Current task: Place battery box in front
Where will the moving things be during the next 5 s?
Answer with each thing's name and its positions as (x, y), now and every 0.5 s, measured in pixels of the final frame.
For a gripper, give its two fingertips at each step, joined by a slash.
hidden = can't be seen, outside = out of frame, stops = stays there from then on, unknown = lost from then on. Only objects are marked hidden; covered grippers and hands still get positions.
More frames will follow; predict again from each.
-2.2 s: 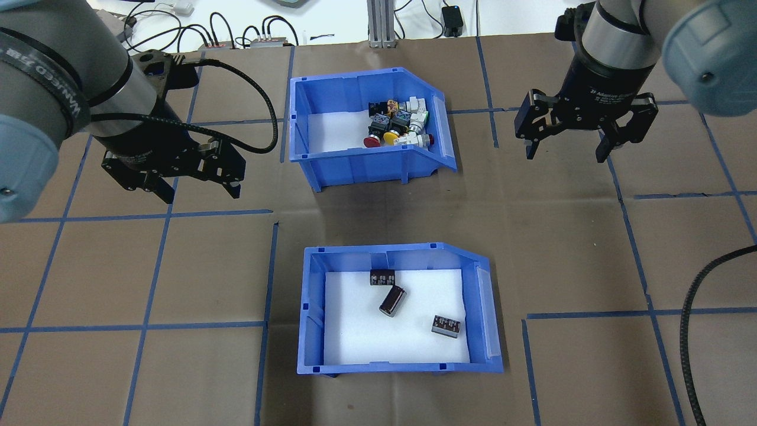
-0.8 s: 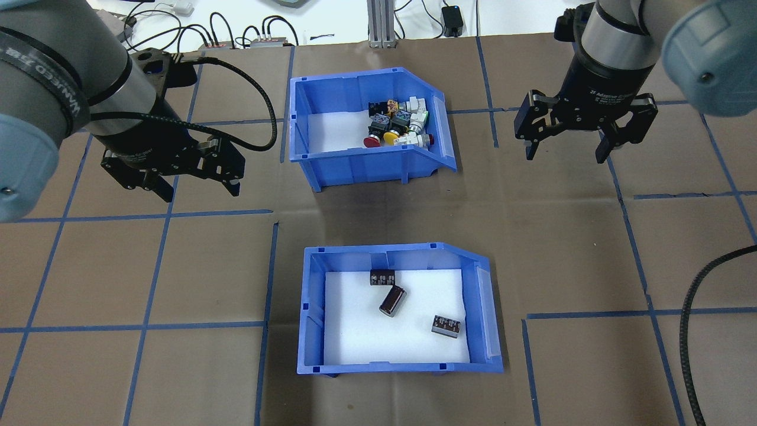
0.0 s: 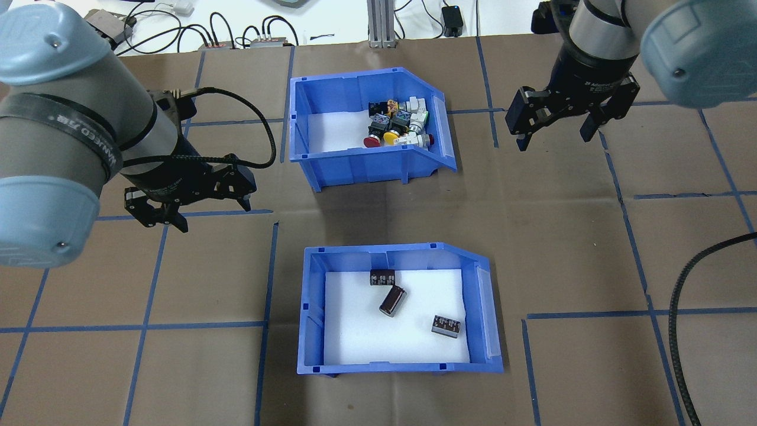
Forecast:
blue bin with black batteries: (399, 309) (399, 309) (399, 309) (399, 309) (399, 309) (399, 309) (399, 309) (399, 309) (399, 309) (386, 304) (341, 284)
robot's left gripper: (188, 224)/(245, 206) (198, 270)/(249, 233) (243, 324)/(280, 271) (304, 399)/(321, 334) (352, 423)/(356, 358) (363, 416)/(363, 353) (366, 410)/(367, 350) (375, 393)/(375, 354) (387, 373)/(387, 373) (378, 363)/(378, 363) (316, 338)/(316, 338)
robot's right gripper: (523, 145)/(583, 137) (518, 132)/(573, 117) (496, 105)/(532, 73) (432, 94)/(451, 54) (355, 114)/(364, 73) (335, 149)/(339, 109) (343, 170)/(345, 131) (354, 177)/(356, 140) (355, 175)/(356, 148) (351, 161)/(352, 151) (356, 148)/(356, 148)

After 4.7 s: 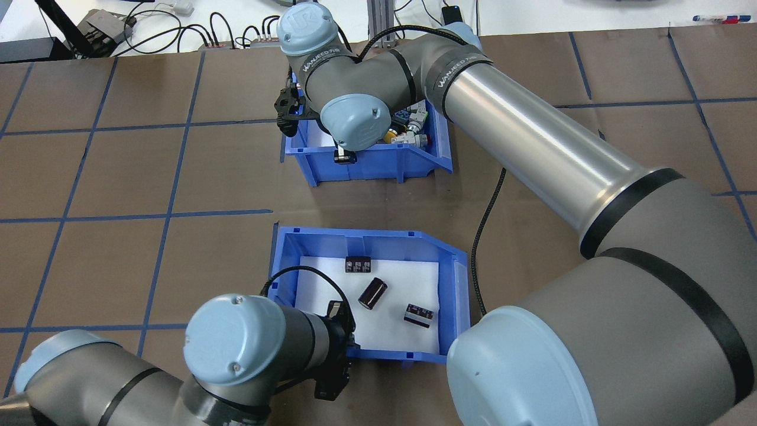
blue bin with black batteries: (369, 295) (314, 275) (293, 245) (283, 207) (300, 171) (350, 131) (377, 119) (384, 125) stops
blue bin with push buttons: (367, 124) (377, 106) (447, 82) (523, 72) (565, 93) (597, 125) (606, 138) (607, 141) (604, 151) (590, 176) (556, 223)
robot's left gripper: (354, 352)/(354, 352) (287, 327)/(287, 327) (258, 299)/(258, 299) (257, 245)/(257, 245) (286, 184)/(286, 184) (339, 155)/(339, 155) (369, 151)/(369, 147) (374, 165)/(374, 131) (375, 159)/(374, 123) (327, 174)/(341, 129) (247, 197)/(293, 159)
robot's right gripper: (352, 154)/(352, 153) (364, 135)/(364, 135) (425, 101)/(425, 101) (525, 99)/(525, 99) (595, 140)/(595, 140) (619, 170)/(619, 170) (619, 179)/(619, 179) (621, 183)/(621, 183) (621, 196)/(621, 196) (613, 236)/(613, 236) (561, 276)/(561, 276)

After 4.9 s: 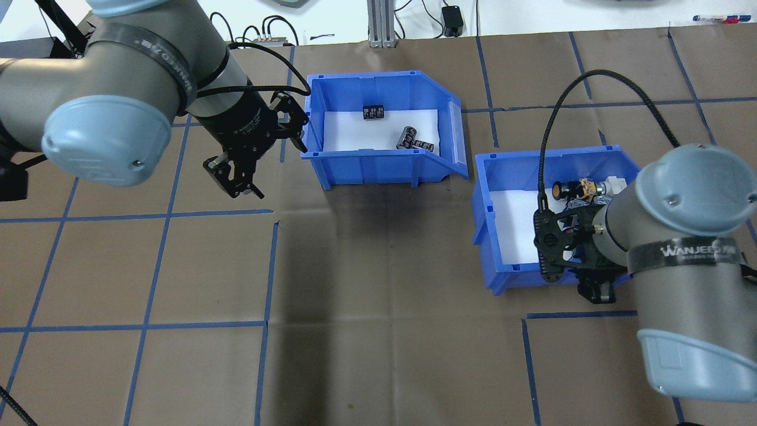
blue bin with push buttons: (564, 218) (529, 240) (489, 255) (453, 262) (440, 259) (442, 262) (438, 270) stops
robot's left gripper: (262, 192)/(301, 151) (191, 198)/(251, 178) (171, 186)/(234, 184) (166, 183)/(230, 181) (166, 178)/(229, 176) (167, 177)/(230, 174) (169, 177)/(232, 174) stops
robot's right gripper: (574, 268)/(574, 268) (525, 296)/(525, 296) (483, 314)/(483, 314) (446, 318)/(446, 318) (430, 315)/(429, 311) (431, 324)/(430, 311) (424, 340)/(425, 306) (422, 348)/(423, 291) (468, 310)/(479, 250) (529, 217)/(572, 171) (547, 153)/(611, 136)

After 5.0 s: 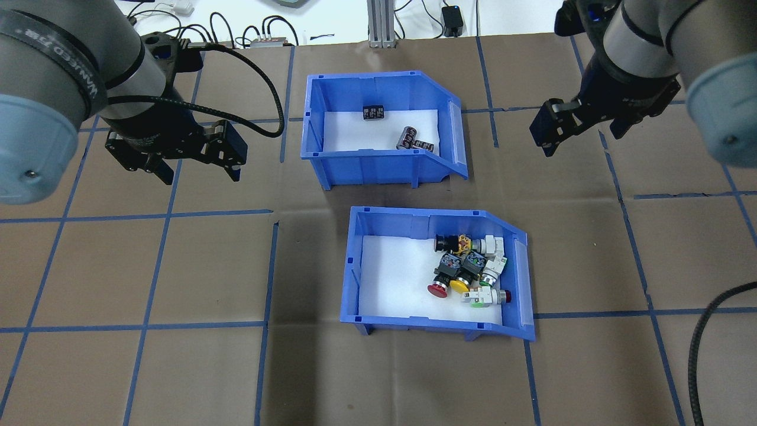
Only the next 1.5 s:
robot's right gripper: (548, 151)/(612, 135) (535, 138)/(601, 137) stops

